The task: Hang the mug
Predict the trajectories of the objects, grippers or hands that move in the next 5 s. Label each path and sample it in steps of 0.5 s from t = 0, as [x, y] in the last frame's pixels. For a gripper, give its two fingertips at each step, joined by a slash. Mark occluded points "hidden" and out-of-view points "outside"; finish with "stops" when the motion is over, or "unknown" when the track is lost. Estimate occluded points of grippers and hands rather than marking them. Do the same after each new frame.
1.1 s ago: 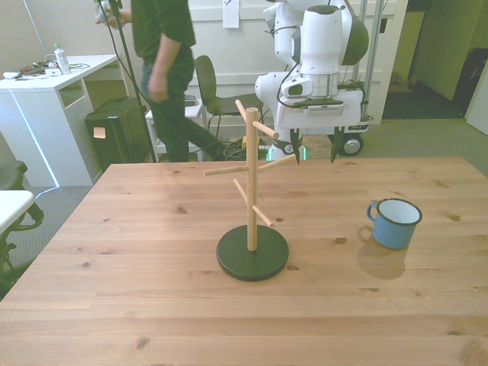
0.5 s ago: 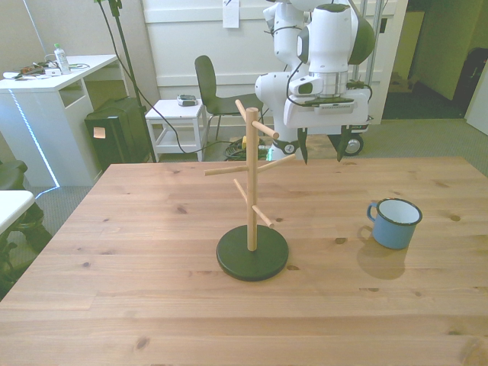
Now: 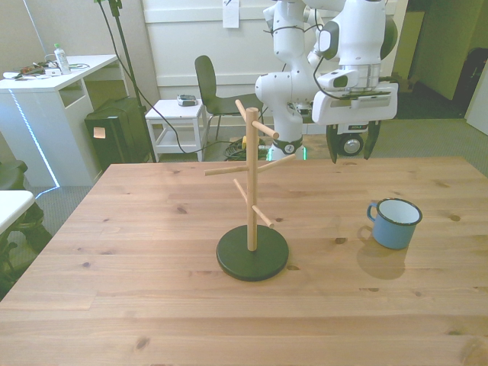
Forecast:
blue enamel mug: [395, 223] [395, 223] [395, 223] [396, 223] [396, 223] [394, 222] [389, 220] [385, 217] [388, 207] [391, 174] [372, 160]
robot gripper: [335, 162]/[366, 159] [374, 171]/[402, 166] [405, 191]/[430, 184] [416, 208]/[440, 200] [409, 218]/[434, 209] [403, 218]/[424, 211] [400, 214]/[413, 209] [398, 210]/[404, 207] [401, 197]/[407, 195] [405, 163]/[412, 161] [387, 148]/[395, 146]

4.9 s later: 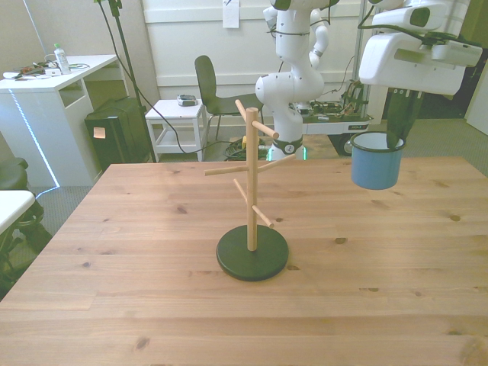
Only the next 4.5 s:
blue enamel mug: [377, 160] [354, 159] [332, 159] [313, 160] [302, 163] [295, 165] [288, 168] [281, 174] [275, 179] [271, 182]
robot gripper: [391, 148]/[400, 146] [370, 147]/[378, 146] [348, 147]/[356, 146] [331, 148]/[338, 147] [320, 150]/[328, 150] [313, 152]/[320, 153] [306, 155]/[314, 155] [299, 157]/[311, 158] [293, 159]/[309, 160] [289, 161]/[307, 162]

